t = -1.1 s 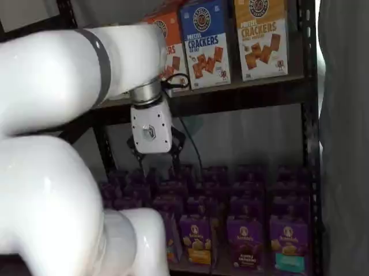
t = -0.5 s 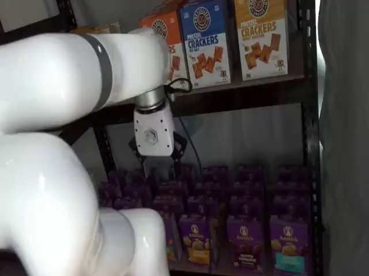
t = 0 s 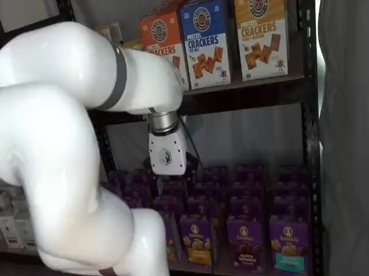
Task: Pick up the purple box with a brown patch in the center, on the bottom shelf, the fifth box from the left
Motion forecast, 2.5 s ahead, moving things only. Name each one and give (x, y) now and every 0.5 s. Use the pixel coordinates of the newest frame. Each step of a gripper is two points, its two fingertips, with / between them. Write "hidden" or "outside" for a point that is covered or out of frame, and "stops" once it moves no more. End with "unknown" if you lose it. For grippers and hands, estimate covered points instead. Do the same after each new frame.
gripper: (162, 190)/(189, 191) (180, 209)/(206, 210) (193, 223)/(219, 225) (200, 228)/(225, 230) (209, 230)/(232, 231) (221, 230)/(244, 230)

